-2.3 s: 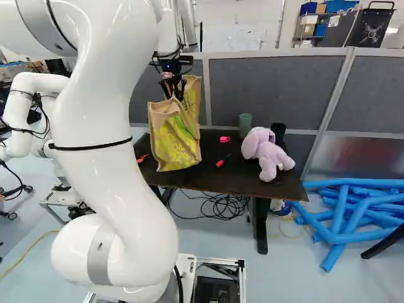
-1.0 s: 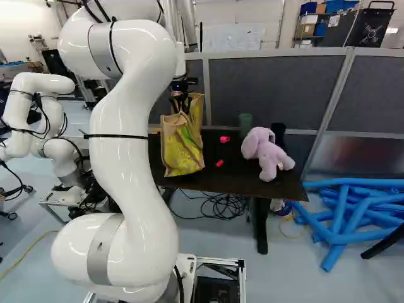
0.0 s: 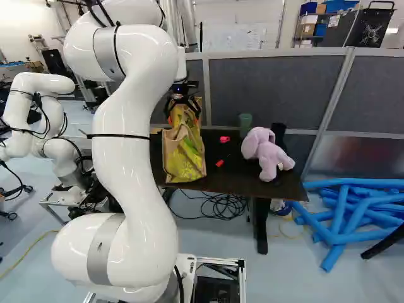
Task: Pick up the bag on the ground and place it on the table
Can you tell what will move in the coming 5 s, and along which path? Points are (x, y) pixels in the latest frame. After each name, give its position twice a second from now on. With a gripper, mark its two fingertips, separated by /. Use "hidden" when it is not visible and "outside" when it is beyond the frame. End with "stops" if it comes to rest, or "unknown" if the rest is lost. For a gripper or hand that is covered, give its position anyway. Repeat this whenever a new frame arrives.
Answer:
yellow-green burlap tote bag: (184, 143) (184, 143) (184, 143) (184, 143) (184, 143) (184, 143) (185, 141) (187, 137) (189, 132) (191, 128) (193, 124)
black gripper with orange fingertips: (170, 123)/(198, 122) (169, 120)/(197, 118) (168, 116)/(196, 114) (166, 112)/(195, 110) (165, 108)/(194, 106) (164, 105)/(194, 103) stops

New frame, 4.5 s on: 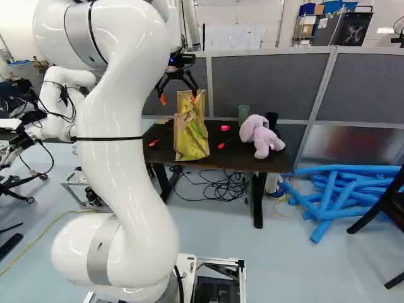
yellow-green burlap tote bag: (191, 128) (193, 124) (195, 120) (196, 117) stops
black gripper with orange fingertips: (164, 105)/(194, 103) (164, 105)/(194, 103) (164, 105)/(194, 103) (164, 105)/(194, 103) (164, 105)/(194, 103) (165, 105)/(194, 103) (166, 107)/(195, 105) (167, 108)/(196, 106) (169, 113)/(198, 111) (172, 118)/(200, 115) (174, 124)/(202, 121)

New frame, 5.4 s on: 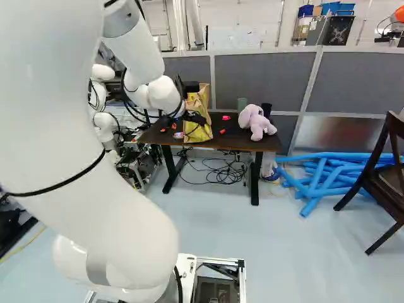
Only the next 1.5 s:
black gripper with orange fingertips: (174, 129)/(203, 127) (173, 137)/(202, 134) (170, 146)/(198, 144) (167, 154)/(195, 151)

